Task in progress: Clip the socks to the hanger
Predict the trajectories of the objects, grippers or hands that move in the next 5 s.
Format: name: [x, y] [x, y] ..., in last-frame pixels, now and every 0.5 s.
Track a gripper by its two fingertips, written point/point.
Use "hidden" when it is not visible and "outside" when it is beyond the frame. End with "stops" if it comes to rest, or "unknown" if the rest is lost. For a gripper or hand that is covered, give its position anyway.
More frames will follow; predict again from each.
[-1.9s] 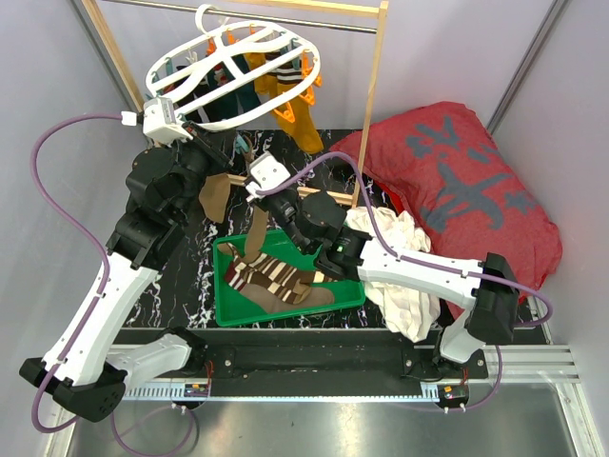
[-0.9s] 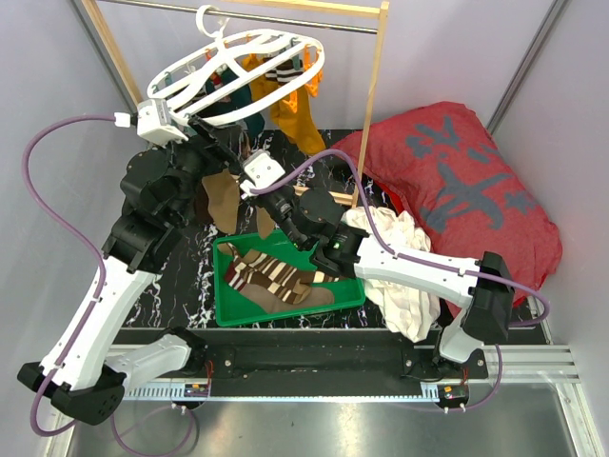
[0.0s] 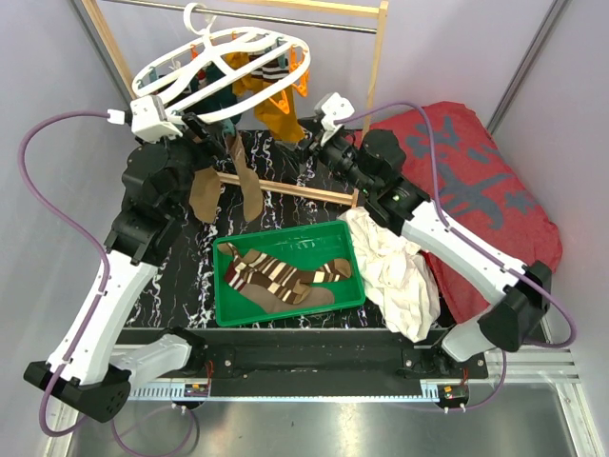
plain tan sock: [245, 180] [235, 188] [243, 184] [239, 188] [226, 191] [194, 191] [197, 195] [190, 193] [200, 196] [193, 194] [202, 193]
robot's left gripper: [189, 132]/[217, 122] [182, 133]/[210, 123] [180, 135]/[208, 125] [179, 138]/[207, 129] [180, 130]/[211, 126] [211, 135]/[237, 131] [219, 144]/[239, 134] [224, 132]/[236, 123] [226, 133]/[232, 128] [225, 132]/[231, 128] [229, 134]/[236, 132]
robot's right gripper: [277, 141]/[298, 120] [269, 126]/[285, 105] [264, 122]/[277, 102] [266, 121]/[268, 118] [249, 137]/[252, 133] [237, 144]/[239, 141] [236, 143]/[239, 140] [236, 144]/[239, 141] [237, 147]/[240, 144] [246, 184]/[264, 166] [263, 233]/[278, 215]

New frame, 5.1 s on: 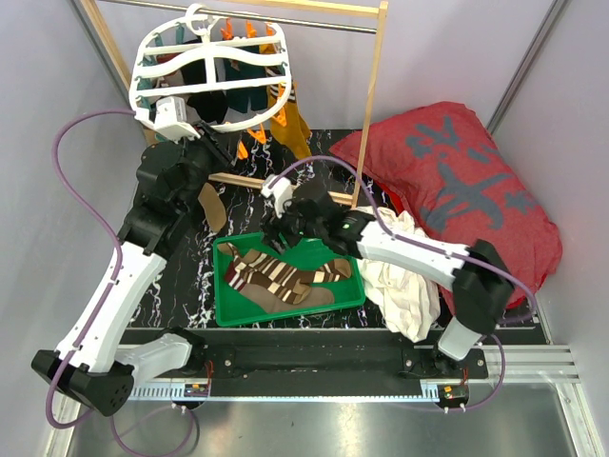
white oval clip hanger: [211, 71] [211, 71] [210, 71] [211, 72] [212, 72] [215, 74] [217, 75] [218, 76] [220, 76] [221, 77] [225, 78]
brown and cream striped sock: [297, 270] [297, 270] [297, 270] [297, 265] [295, 253] [279, 220] [269, 199] [268, 192] [263, 189] stops
robot's left gripper: [229, 134]/[236, 132] [229, 134]/[236, 132] [229, 135]/[236, 134] [229, 135]/[235, 133] [229, 134]/[236, 133] [230, 132]/[236, 131] [234, 129]/[240, 128] [237, 128]/[243, 127] [239, 128]/[244, 127] [241, 129]/[246, 128] [230, 133]/[256, 130]
robot's right gripper: [263, 241]/[276, 224] [250, 264]/[262, 251] [254, 263]/[260, 258] [265, 260]/[265, 260] [269, 228]/[269, 228] [273, 180]/[273, 180] [263, 173]/[263, 173] [261, 164]/[261, 164] [261, 158]/[261, 158] [257, 155]/[257, 155] [257, 151]/[257, 151]

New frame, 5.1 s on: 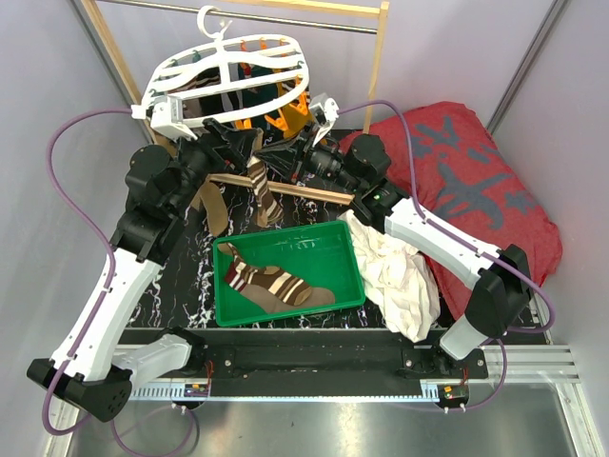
plain tan sock: [209, 195] [207, 196] [201, 193] [197, 194] [201, 193] [211, 192] [213, 186] [201, 198] [202, 198] [203, 197] [195, 191]
brown and cream striped sock: [264, 185] [254, 174] [247, 182] [243, 183] [250, 187] [260, 178] [263, 177] [258, 176] [258, 176] [256, 178] [243, 193]
robot's left gripper: [225, 133]/[254, 129] [215, 132]/[244, 125] [212, 133]/[242, 127] [212, 134]/[242, 127] [212, 134]/[241, 128] [203, 135]/[234, 129] [203, 139]/[234, 131] [196, 139]/[229, 130] [195, 139]/[228, 131] [194, 137]/[227, 129] [206, 131]/[236, 127]
robot's right gripper: [257, 152]/[259, 149] [276, 150]/[288, 137] [262, 136]/[274, 117] [255, 137]/[263, 120] [256, 130]/[256, 128] [256, 142]/[259, 137] [275, 143]/[287, 128] [267, 138]/[275, 120] [261, 135]/[266, 117] [259, 130]/[260, 125] [248, 138]/[250, 135]

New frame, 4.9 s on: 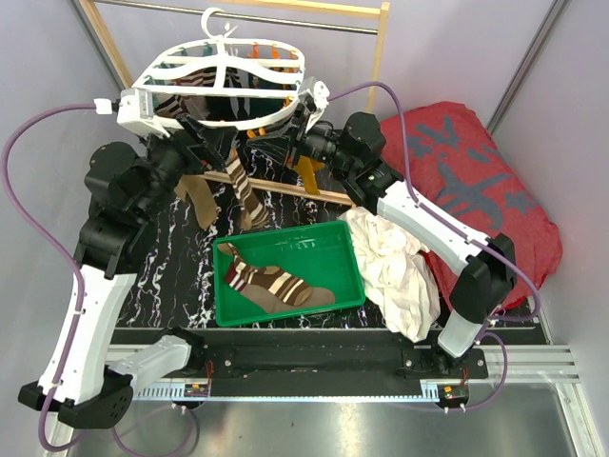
white oval clip hanger: [221, 81] [229, 79] [226, 80] [222, 81] [224, 79] [214, 79] [208, 77] stops
plain tan sock: [197, 190] [188, 193] [189, 194] [189, 195] [194, 187] [186, 187] [186, 184] [186, 181] [187, 182] hidden [183, 185]
brown and cream striped sock: [245, 192] [236, 193] [235, 185] [233, 178] [244, 178] [230, 200] [241, 182] [232, 195] [234, 189] [231, 189] [239, 185]
brown and cream striped sock: [266, 277] [266, 277] [266, 277] [266, 277] [266, 277] [266, 277] [266, 277] [266, 277] [268, 277] [282, 279] [316, 283]
taupe sock with maroon cuff: [277, 293] [277, 293] [277, 293] [277, 293] [277, 293] [277, 293] [277, 293] [277, 293] [278, 293] [287, 292] [308, 288]
robot's left gripper: [203, 131]/[234, 127] [224, 138]/[248, 135] [234, 145]/[257, 139] [233, 138]/[256, 132] [240, 134]/[263, 129] [237, 127]/[256, 127] [242, 125]/[250, 125] [241, 122]/[248, 122] stops
robot's right gripper: [249, 139]/[251, 136] [243, 144]/[245, 141] [241, 149]/[246, 141] [242, 147]/[244, 144] [244, 148]/[245, 146] [244, 149]/[246, 146] [246, 157]/[254, 146] [272, 231]/[283, 217] [267, 288]/[275, 273] [284, 279]/[287, 276] [320, 289]/[328, 280]

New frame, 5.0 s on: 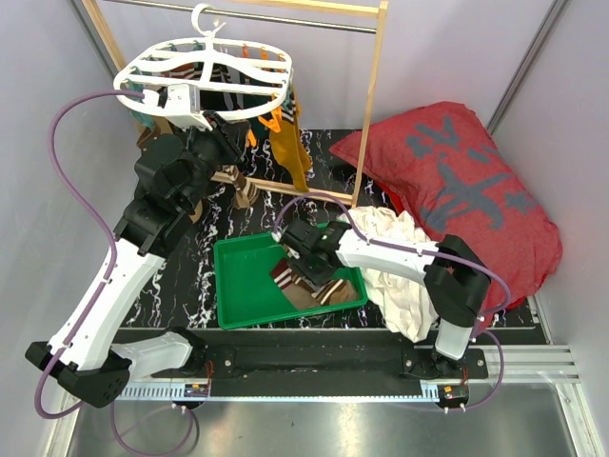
plain tan sock: [183, 185] [184, 179] [183, 184] [183, 183] [185, 185] [184, 185] [189, 189] [188, 185] [189, 190] [192, 184] [198, 189]
brown and cream striped sock: [240, 185] [229, 194] [239, 186] [230, 192] [232, 193] [232, 192] [239, 189] [236, 191] [241, 189] [234, 193] [235, 186]
brown and cream striped sock: [318, 283] [318, 283] [320, 285] [317, 278] [302, 245] [284, 198] [279, 196] [280, 195] [276, 196] [272, 193] [273, 191]
robot's left gripper: [239, 122]/[245, 121] [239, 122]/[245, 122] [239, 123]/[245, 122] [238, 123]/[244, 122] [236, 122]/[242, 122] [244, 124]/[249, 123] [247, 125]/[253, 124] [248, 125]/[253, 124] [248, 125]/[253, 124] [248, 125]/[254, 124] [240, 131]/[262, 127]
robot's right gripper: [316, 286]/[326, 274] [284, 244]/[295, 234] [309, 261]/[309, 261] [297, 247]/[297, 247] [287, 211]/[287, 211] [278, 171]/[278, 171] [272, 164]/[272, 164] [266, 169]/[266, 169] [264, 167]/[264, 167] [262, 160]/[262, 160] [261, 157]/[261, 157]

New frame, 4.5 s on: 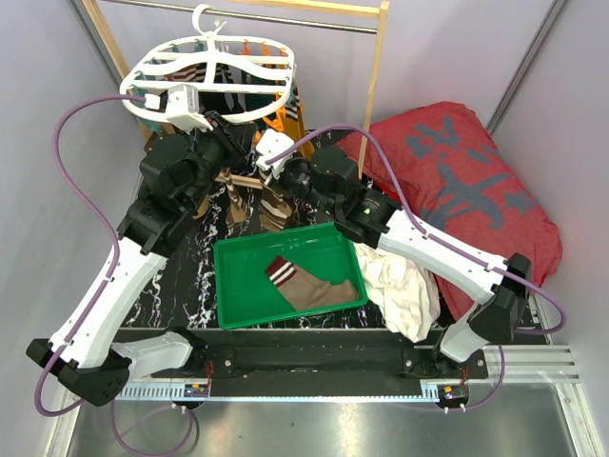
plain tan sock: [191, 184] [197, 189] [203, 193] hidden [188, 181] hidden [186, 181] [182, 181] [177, 182] [171, 179] [176, 169]
brown and cream striped sock: [234, 193] [235, 186] [235, 181] [222, 193] [218, 191] [219, 192] [217, 190] [216, 192] [217, 192] [201, 197] [210, 189]
brown and cream striped sock: [272, 193] [273, 191] [270, 190] [236, 198] [244, 193] [244, 190] [244, 192] [240, 193] [235, 191] [220, 200] [232, 191]
robot's left gripper: [248, 125]/[254, 124] [241, 130]/[261, 127] [231, 132]/[261, 128] [216, 132]/[247, 127] [207, 139]/[239, 134] [203, 144]/[235, 139] [201, 143]/[233, 138] [202, 144]/[234, 138] [194, 132]/[227, 128] [223, 140]/[253, 139] [224, 140]/[248, 137]
robot's right gripper: [263, 160]/[263, 160] [261, 157]/[261, 157] [259, 169]/[268, 157] [283, 221]/[298, 204] [284, 227]/[298, 213] [265, 149]/[278, 133] [251, 147]/[261, 132] [252, 136]/[252, 135] [244, 142]/[244, 142] [242, 148]/[242, 148] [241, 149]/[241, 149]

